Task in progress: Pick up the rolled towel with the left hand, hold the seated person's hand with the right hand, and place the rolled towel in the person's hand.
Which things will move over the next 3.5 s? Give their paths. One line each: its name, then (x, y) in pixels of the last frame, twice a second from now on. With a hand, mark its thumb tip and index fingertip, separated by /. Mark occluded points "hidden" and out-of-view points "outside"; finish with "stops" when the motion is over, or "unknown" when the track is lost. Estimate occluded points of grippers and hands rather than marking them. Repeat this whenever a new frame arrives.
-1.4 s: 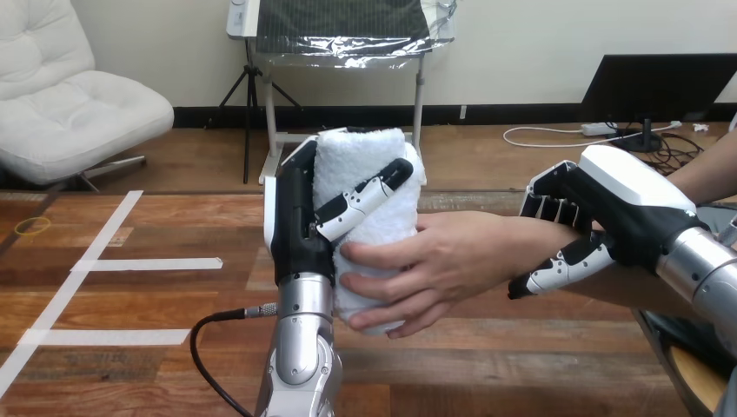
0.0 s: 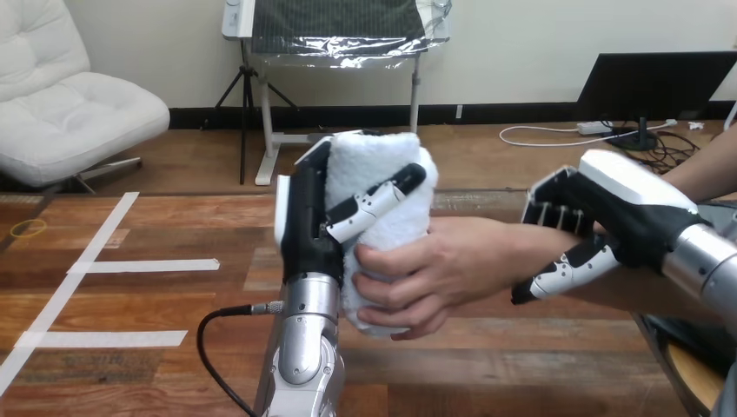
rolled white towel: (380, 230) (393, 228) (404, 223) (412, 221) (418, 220) (419, 221) (421, 214) (427, 206)
left robot hand: (419, 170)/(386, 138) (413, 152)/(388, 120) (398, 127)/(386, 97) (369, 111)/(381, 85) (346, 98)/(374, 74) (332, 91)/(365, 62) (312, 98)/(356, 66) (266, 97)/(319, 65)
right robot hand: (515, 297)/(524, 226) (518, 302)/(519, 228) (521, 304)/(512, 227) (526, 313)/(513, 224) (528, 312)/(513, 219) (525, 297)/(510, 211) (532, 255)/(506, 192) (554, 222)/(518, 181)
person's hand: (415, 226)/(357, 251) (424, 227)/(367, 248) (432, 225)/(378, 243) (440, 225)/(386, 244) (447, 226)/(391, 246) (449, 228)/(391, 251) (451, 222)/(393, 247) (458, 217)/(397, 240)

